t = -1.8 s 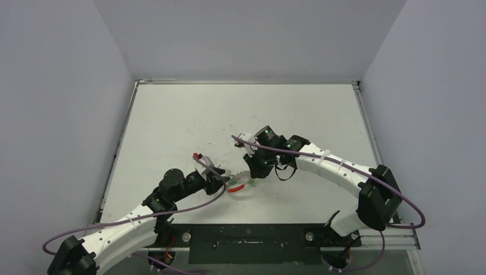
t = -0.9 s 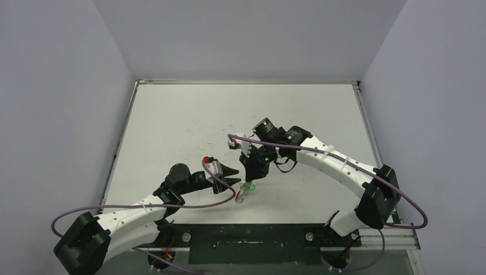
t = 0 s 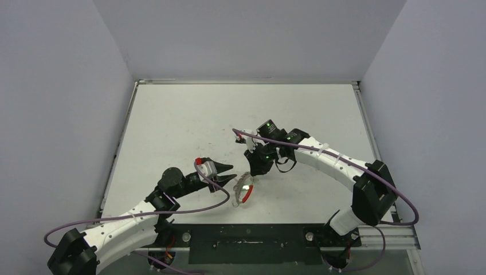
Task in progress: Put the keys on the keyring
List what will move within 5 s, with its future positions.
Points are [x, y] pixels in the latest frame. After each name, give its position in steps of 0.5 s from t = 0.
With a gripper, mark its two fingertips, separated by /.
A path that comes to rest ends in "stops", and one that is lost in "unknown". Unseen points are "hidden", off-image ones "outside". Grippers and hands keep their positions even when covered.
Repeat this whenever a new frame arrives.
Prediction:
large metal keyring with red section: [243, 189] [245, 192] [246, 193] [239, 192] [234, 189] [233, 183] [233, 182] [232, 185] stops
key with green tag: [246, 187] [253, 192] [255, 194] [246, 199] [240, 201] [237, 201] [237, 201] [231, 205] stops
robot's left gripper: [233, 166]/[236, 173] [229, 168]/[233, 175] [226, 187]/[230, 191] [227, 186]/[228, 187] [223, 168]/[224, 169] [218, 164]/[224, 168] [213, 179]/[218, 180] [220, 182]/[223, 183] [221, 174]/[226, 177] [220, 171]/[224, 176] [231, 173]/[235, 177]
robot's right gripper: [252, 175]/[252, 173] [255, 185]/[261, 178] [260, 186]/[266, 183] [258, 193]/[260, 192] [246, 202]/[252, 198] [254, 182]/[265, 176] [250, 180]/[259, 176] [239, 193]/[245, 189] [250, 179]/[257, 173] [255, 176]/[259, 167] [257, 175]/[260, 167]

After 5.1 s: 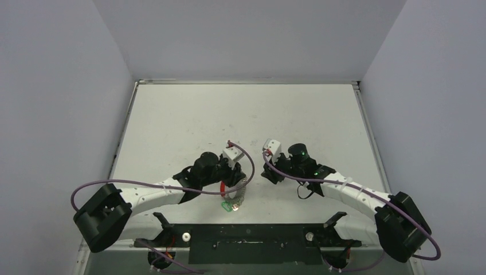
robot's left gripper: [241, 170]/[245, 174] [247, 169]/[251, 172] [242, 173]/[245, 176] [243, 174]/[246, 177] [243, 175]/[245, 176] [241, 174]/[242, 175] [238, 176]/[239, 177] [240, 175]/[242, 178] [227, 170]/[230, 173] [219, 167]/[223, 171] [220, 168]/[224, 172]
robot's right gripper: [262, 173]/[266, 166] [272, 166]/[279, 160] [273, 166]/[280, 161] [273, 167]/[280, 161] [273, 167]/[280, 162] [272, 168]/[279, 162] [266, 172]/[272, 164] [263, 173]/[268, 165] [250, 173]/[251, 165] [244, 186]/[243, 182] [244, 181]/[243, 176]

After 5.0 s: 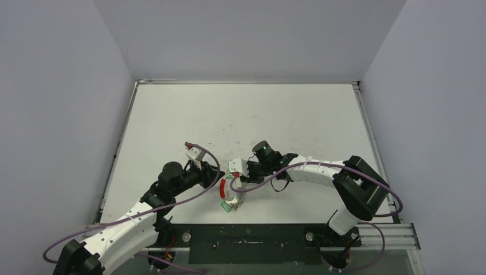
large metal keyring with red section: [232, 189] [232, 189] [230, 186] [232, 187] [234, 189] [236, 188] [238, 187] [240, 185] [234, 179] [217, 173] [187, 167]
key with green tag: [229, 207] [229, 207] [226, 204] [224, 204] [222, 205] [225, 205] [231, 203] [236, 202] [238, 197] [224, 189] [198, 184]
key with green tag: [229, 178] [229, 177] [229, 176] [233, 179] [236, 182] [235, 187] [232, 194] [230, 202] [233, 196] [223, 188] [196, 183]
robot's left gripper: [220, 168]/[224, 172] [220, 168]/[224, 171] [220, 169]/[225, 172] [221, 169]/[225, 174] [228, 176]/[231, 183] [241, 181]/[242, 187] [244, 179]/[244, 183] [243, 176]/[243, 178] [232, 174]/[232, 175] [216, 165]/[217, 166] [186, 160]/[188, 162]
robot's right gripper: [244, 181]/[243, 176] [243, 180]/[242, 176] [241, 178]/[240, 176] [242, 180]/[242, 178] [244, 184]/[244, 182] [244, 184]/[244, 183] [245, 185]/[245, 183] [245, 177]/[245, 171] [248, 166]/[254, 140] [248, 136]/[267, 121] [235, 147]/[255, 138]

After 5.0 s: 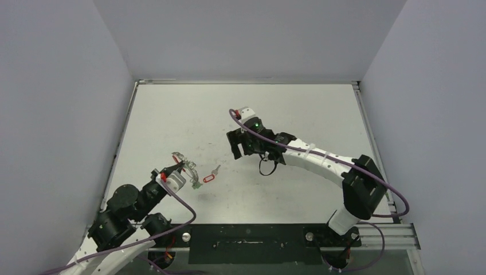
large metal keyring with red section: [185, 167] [169, 173] [170, 175] [172, 176] [178, 178] [204, 184] [223, 179] [231, 179] stops
key with green tag: [196, 184] [177, 188] [179, 188] [181, 188] [186, 189] [200, 198] [217, 198] [224, 198] stops
key with green tag: [194, 183] [177, 187] [178, 187] [180, 186] [184, 188] [199, 195] [212, 193] [218, 193] stops
key with red tag: [212, 175] [210, 176] [210, 177] [210, 177] [215, 174] [243, 158] [250, 165] [240, 177] [236, 178] stops
robot's left gripper: [183, 161]/[184, 162] [169, 168]/[170, 169] [169, 170]/[171, 171] [171, 170]/[172, 172] [175, 171]/[176, 173] [200, 173]/[201, 174] [225, 173]/[225, 174] [230, 172]/[230, 173] stops
robot's right gripper: [233, 150]/[252, 141] [206, 180]/[221, 169] [206, 176]/[216, 169] [208, 175]/[213, 172] [217, 171]/[218, 170] [245, 151]/[247, 151] [250, 159]/[251, 158] [238, 178]/[238, 177] [234, 177]/[235, 176] [232, 173]/[233, 171] [233, 170]/[234, 169]

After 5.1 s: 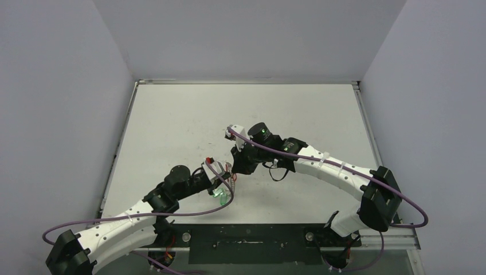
large metal keyring with red section: [229, 179] [229, 180] [228, 180] [227, 180] [229, 180] [233, 184] [235, 186] [235, 186] [241, 185] [247, 188] [245, 188]
key with green tag: [223, 198] [223, 198] [223, 198] [222, 199] [223, 199] [224, 200] [227, 203] [228, 203] [235, 201] stops
key with green tag: [219, 193] [218, 193] [218, 193] [217, 193] [219, 194] [222, 196] [224, 198] [225, 197] [231, 196] stops
key with red tag: [234, 175] [234, 177] [232, 176] [230, 175] [232, 179] [237, 185] [238, 188] [239, 186] [246, 181] [252, 185] [251, 185]
robot's left gripper: [230, 173]/[231, 175] [230, 173]/[230, 175] [229, 173]/[229, 174] [228, 173]/[229, 174] [229, 175]/[229, 176] [233, 179]/[233, 181] [234, 180]/[234, 182] [234, 180]/[234, 182] [231, 177]/[233, 184] [236, 176]/[238, 183] [242, 175]/[244, 182]
robot's right gripper: [233, 170]/[234, 169] [233, 173]/[234, 171] [233, 172]/[234, 171] [233, 176]/[244, 162] [244, 173]/[253, 151] [240, 190]/[237, 173] [236, 188]/[235, 183] [236, 184]/[236, 182] [241, 178]/[241, 176] [249, 182]/[249, 180] [248, 183]/[248, 181]

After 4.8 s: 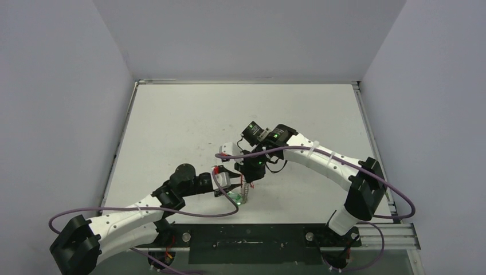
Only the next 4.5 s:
robot's right gripper: [247, 182]/[247, 180] [247, 183]/[247, 181] [247, 184]/[247, 182] [246, 183]/[246, 179] [249, 178]/[250, 168] [246, 179]/[246, 171] [245, 178]/[245, 175] [246, 179]/[246, 177] stops

